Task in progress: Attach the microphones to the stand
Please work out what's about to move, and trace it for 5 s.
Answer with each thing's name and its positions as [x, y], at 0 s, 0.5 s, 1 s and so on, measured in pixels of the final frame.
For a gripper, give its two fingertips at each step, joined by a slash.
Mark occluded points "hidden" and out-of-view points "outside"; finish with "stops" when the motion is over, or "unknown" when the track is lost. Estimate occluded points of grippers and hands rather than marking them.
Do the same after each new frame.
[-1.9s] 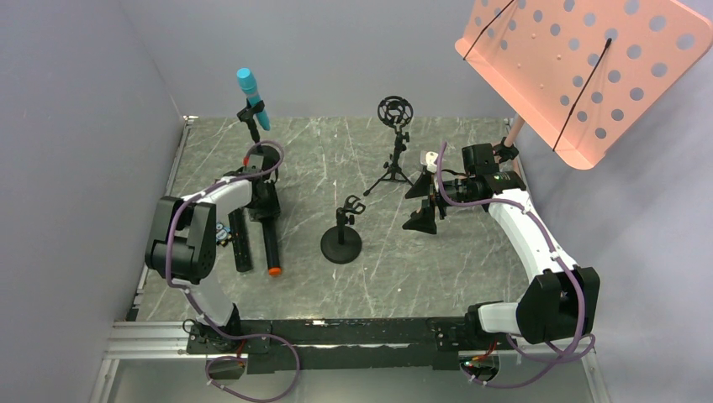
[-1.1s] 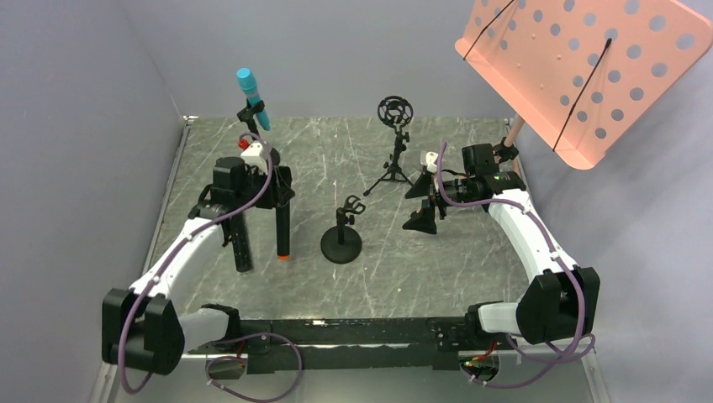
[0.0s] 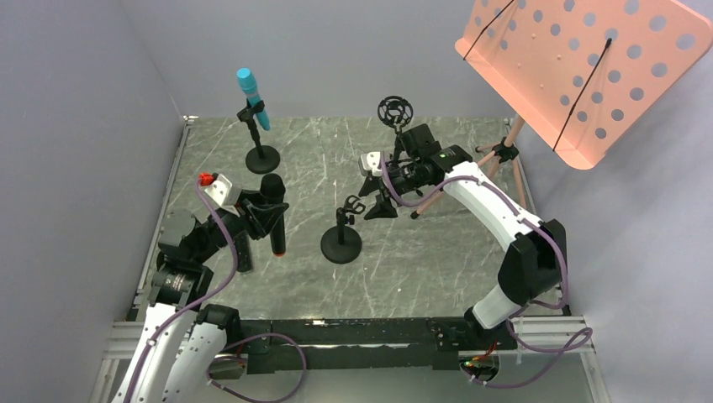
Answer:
black microphone with orange end: [275, 215] [273, 219] [274, 219] [275, 219] [285, 203] [304, 191] [324, 178] [335, 172] [339, 172] stops
robot's left gripper: [276, 193]/[287, 202] [275, 197]/[285, 206] [275, 198]/[285, 206] [276, 197]/[287, 206] [286, 182]/[294, 192] [309, 160]/[316, 171] [327, 155]/[333, 165] [337, 150]/[343, 160] [341, 146]/[348, 156] [338, 153]/[345, 162] [339, 152]/[346, 161]
robot's right gripper: [364, 218]/[359, 196] [358, 217]/[356, 211] [354, 222]/[354, 221] [354, 242]/[355, 219] [378, 216]/[378, 208] [364, 219]/[364, 218] [361, 220]/[361, 220] [364, 218]/[364, 218] [360, 223]/[360, 222] stops

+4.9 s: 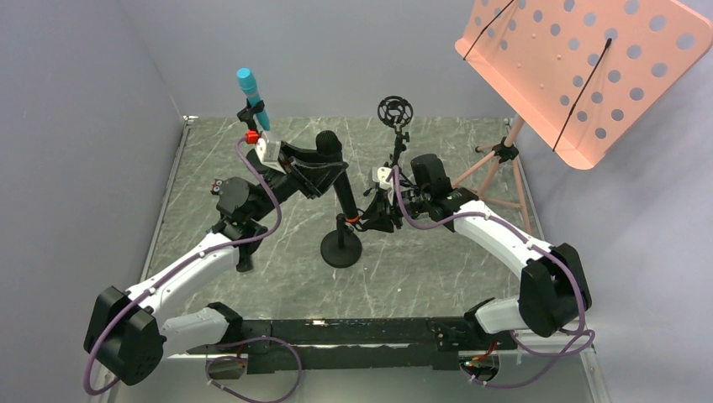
black microphone with orange end: [340, 176] [338, 177] [336, 176] [335, 178] [332, 179] [337, 187] [344, 195] [349, 200] [353, 200] [355, 204] [356, 207]
robot's left gripper: [339, 153]/[346, 162] [338, 154]/[346, 162] [335, 153]/[342, 160] [332, 154]/[339, 162] [328, 156]/[335, 164] [334, 167]/[341, 175] [340, 179]/[347, 188] [345, 184]/[351, 193] [348, 185]/[355, 195] [349, 192]/[356, 201] [349, 196]/[356, 205]
robot's right gripper: [361, 228]/[360, 218] [361, 229]/[360, 218] [361, 229]/[360, 218] [361, 230]/[361, 217] [361, 230]/[361, 217] [361, 230]/[361, 216] [365, 235]/[364, 216] [372, 237]/[371, 216] [375, 235]/[374, 213] stops

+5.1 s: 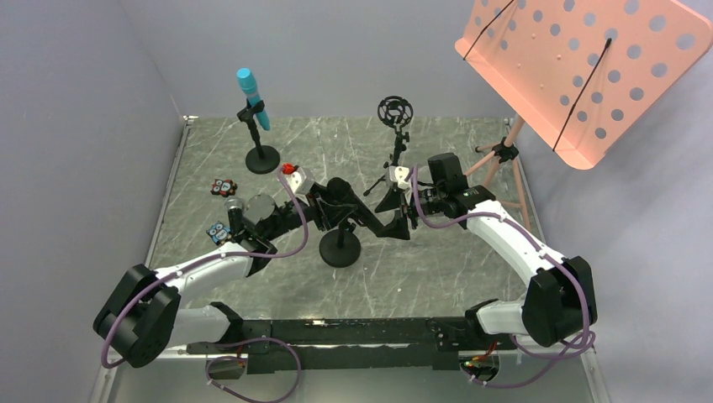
robot's left gripper: [349, 196]/[356, 205] [344, 198]/[352, 210] [316, 211]/[336, 232] [306, 225]/[327, 245] [309, 236]/[327, 255] [291, 227]/[312, 246] [305, 220]/[326, 243] [322, 220]/[336, 248] [333, 210]/[341, 232] [342, 211]/[345, 223] [348, 217]/[349, 220]
robot's right gripper: [376, 234]/[375, 211] [376, 234]/[375, 211] [376, 234]/[375, 211] [379, 236]/[377, 207] [383, 240]/[380, 208] [385, 242]/[381, 210] [389, 242]/[386, 211] [389, 245]/[384, 214] [388, 250]/[381, 219] stops

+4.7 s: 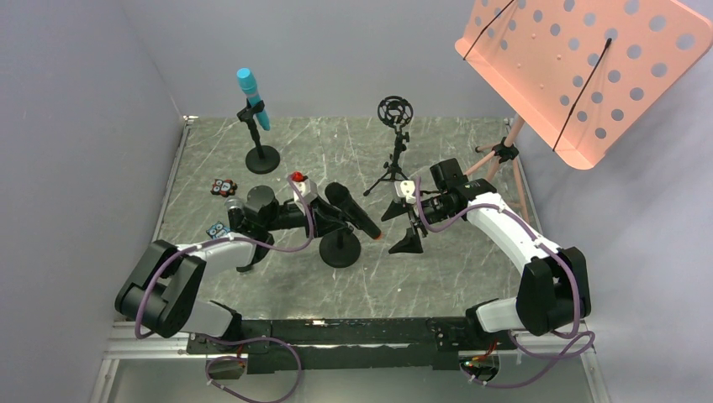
black microphone with orange end: [353, 209] [354, 202] [347, 176] [339, 150] [321, 112] [309, 106] stops
black round-base microphone stand: [341, 240] [344, 239] [338, 217] [331, 194] [318, 157] [309, 151] stops
robot's left gripper: [346, 217]/[348, 224] [347, 212]/[348, 216] [343, 191]/[345, 195] [333, 163]/[337, 166] [318, 125]/[321, 128] [307, 121]/[311, 123] [292, 119]/[316, 131] [268, 149]/[296, 159] [255, 188]/[285, 195] [238, 204]/[271, 212] [236, 203]/[269, 212]
robot's right gripper: [389, 251]/[382, 220] [389, 250]/[383, 219] [391, 247]/[385, 215] [391, 245]/[386, 213] [391, 245]/[387, 213] [392, 246]/[387, 214] [392, 246]/[387, 215] [396, 235]/[394, 204] [385, 181]/[401, 157] [385, 150]/[414, 146] [388, 148]/[407, 146]

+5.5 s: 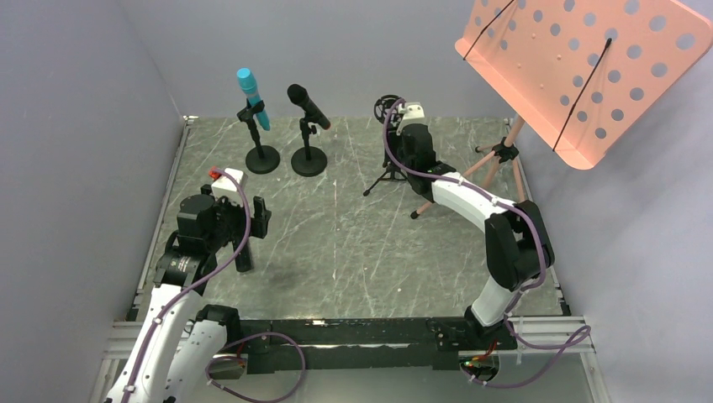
black tripod stand with shock mount: [392, 144] [393, 144] [394, 145] [394, 145] [393, 145] [385, 150] [359, 171] [341, 194] [341, 201] stops
robot's left gripper: [236, 203]/[269, 211] [236, 203]/[269, 211] [236, 203]/[269, 211] [236, 203]/[269, 211] [236, 204]/[269, 212] [236, 204]/[269, 212] [236, 204]/[269, 211] [245, 208]/[276, 212] [280, 209]/[298, 207] [285, 197]/[303, 194] [230, 212]/[256, 201]
robot's right gripper: [386, 144]/[402, 142] [383, 145]/[397, 143] [390, 149]/[404, 149] [391, 144]/[404, 144] [389, 142]/[400, 142] [387, 146]/[399, 146] [359, 166]/[368, 163] [338, 205]/[341, 202] [348, 226]/[358, 200] [374, 231]/[377, 199] [375, 231]/[377, 199]

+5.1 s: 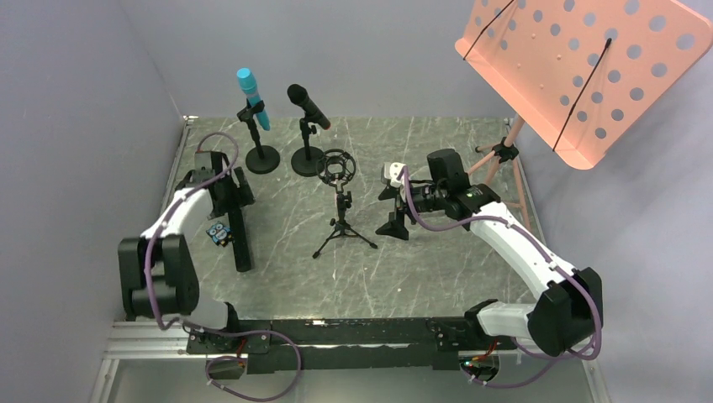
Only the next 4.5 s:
black microphone with silver mesh head: [239, 234] [239, 234] [241, 234] [251, 226] [281, 203] [314, 149] [331, 125] [334, 129] [333, 137] [335, 147]
robot's left gripper: [225, 212]/[251, 202] [228, 224]/[251, 217] [236, 223]/[248, 220] [245, 213]/[257, 210] [285, 194]/[295, 201] [320, 124]/[328, 136] [339, 104]/[347, 115] [337, 114]/[345, 126] [338, 117]/[346, 129] [340, 125]/[347, 138]

